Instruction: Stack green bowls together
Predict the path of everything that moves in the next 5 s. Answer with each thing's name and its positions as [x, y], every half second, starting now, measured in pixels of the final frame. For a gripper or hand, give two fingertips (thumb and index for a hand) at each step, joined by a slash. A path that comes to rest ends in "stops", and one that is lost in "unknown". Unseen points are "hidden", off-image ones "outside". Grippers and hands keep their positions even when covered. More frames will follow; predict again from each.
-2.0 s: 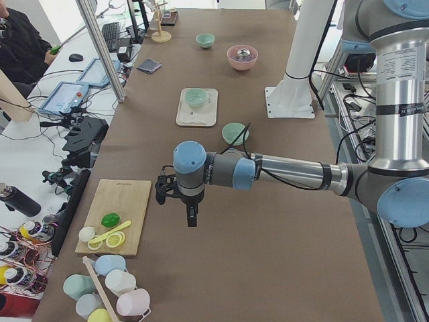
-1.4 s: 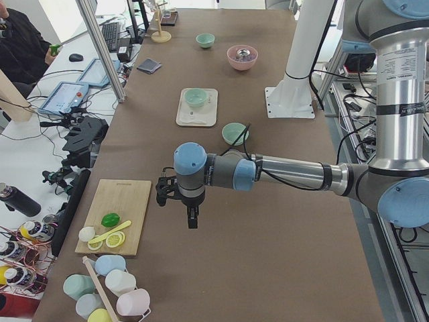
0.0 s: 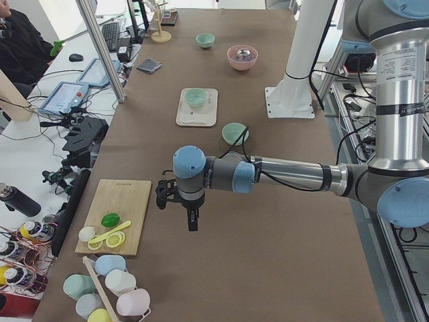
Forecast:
black computer mouse: [76, 58] [76, 58] [76, 58] [76, 58] [76, 58] [76, 58] [75, 58] [70, 56] stops
robot's left gripper: [194, 226]/[194, 203] [192, 226]/[193, 202] [192, 226]/[193, 202] [194, 230]/[194, 206] [191, 228]/[192, 204] [181, 213]/[184, 190] [179, 177]/[182, 158] [194, 152]/[194, 135] [218, 141]/[216, 127] [230, 141]/[228, 129] [236, 143]/[235, 132]

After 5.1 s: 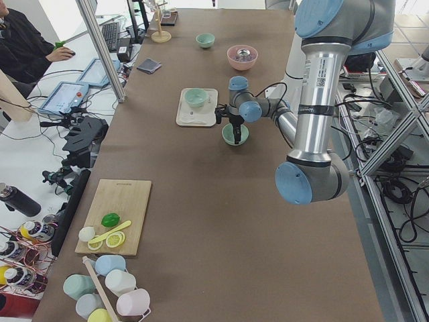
green bowl: [235, 134] [234, 133] [234, 133] [227, 125] [216, 111] [210, 101] [204, 90] [202, 88] [200, 88] [195, 88] [190, 88]
green bowl: [205, 40] [205, 40] [205, 40] [205, 40] [205, 40] [205, 40] [205, 40] [207, 40] [206, 39] [202, 36] [198, 33]
robot's left gripper: [236, 144]/[235, 133] [237, 146]/[235, 137] [236, 144]/[236, 142] [229, 135]/[229, 134] [214, 114]/[214, 114] [208, 98]/[208, 97] [205, 95]/[205, 95] [205, 95]/[204, 94] [204, 96]/[204, 95] [199, 93]/[199, 92] [192, 94]/[192, 93]
robot's right gripper: [215, 8]/[215, 3] [214, 9]/[215, 4] [214, 9]/[214, 4] [212, 8]/[212, 3] [204, 12]/[204, 7] [200, 30]/[200, 25] [204, 39]/[203, 33] [206, 39]/[206, 37] [207, 36]/[207, 36] [201, 31]/[201, 31] [198, 30]/[198, 30]

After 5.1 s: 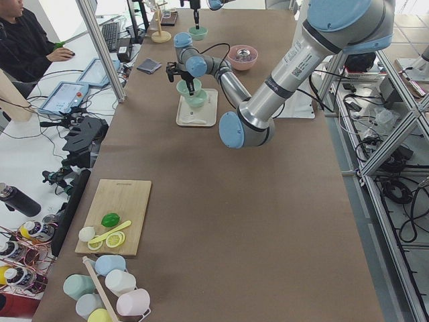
green bowl: [189, 88] [193, 90] [195, 92] [194, 94] stops
person's hand: [68, 50]/[74, 53] [65, 53]/[71, 55] [65, 55]/[71, 58] [62, 60]/[67, 62] [53, 65]/[57, 68] [44, 71]/[46, 74] [40, 61]/[43, 65] [37, 50]/[39, 55] [32, 43]/[35, 49] [28, 46]/[31, 51] [28, 57]/[31, 62]
robot's left gripper: [192, 95]/[192, 94] [197, 97]/[196, 96] [198, 99]/[198, 98] [197, 99]/[197, 99] stops

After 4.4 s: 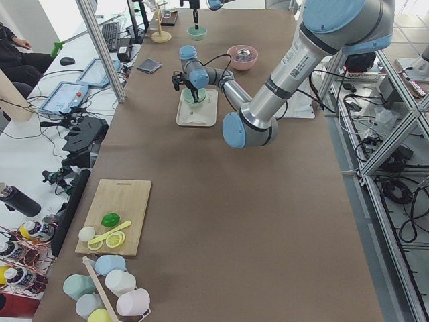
person's hand: [27, 43]/[31, 48] [28, 54]/[31, 59] [29, 66]/[31, 71] [29, 72]/[31, 76] outside outside outside outside outside [41, 71]/[44, 75] [41, 71]/[44, 75]

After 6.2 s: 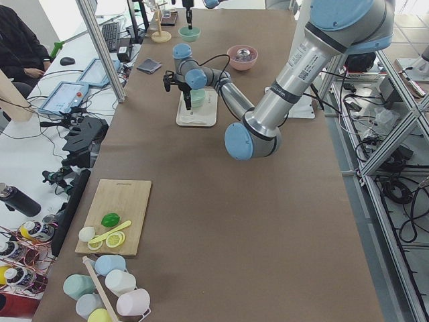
green bowl: [189, 34] [192, 49] [195, 65] [198, 81] [197, 85] [196, 88] [195, 90] [194, 91] stops
robot's left gripper: [189, 110]/[187, 97] [181, 125]/[182, 112] [180, 133]/[181, 119] stops
robot's right gripper: [191, 30]/[191, 30] [196, 51]/[196, 51] [200, 68]/[201, 67] [199, 77]/[199, 77] [197, 82]/[197, 82] [198, 85]/[198, 84] [197, 85]/[197, 85] [195, 87]/[195, 87] [194, 87]/[195, 87] [191, 86]/[194, 80] [193, 69]/[196, 63]

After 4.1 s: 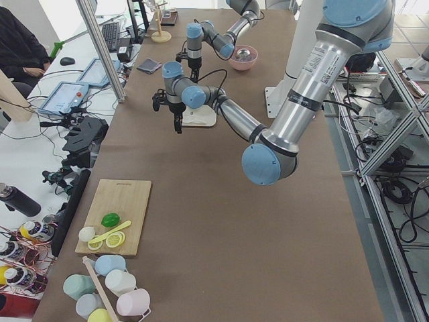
robot's left gripper: [180, 133]/[181, 119] [179, 132]/[181, 118] [176, 138]/[178, 124] [164, 174]/[169, 157] [158, 218]/[164, 195] [167, 231]/[171, 206] [170, 216]/[172, 193] [172, 215]/[173, 192] stops
robot's right gripper: [194, 88]/[195, 86] [191, 84]/[194, 78] [194, 66]/[197, 59] [200, 39]/[200, 32] [209, 19]/[208, 13] [216, 15]/[216, 10] [216, 13]/[216, 8] stops

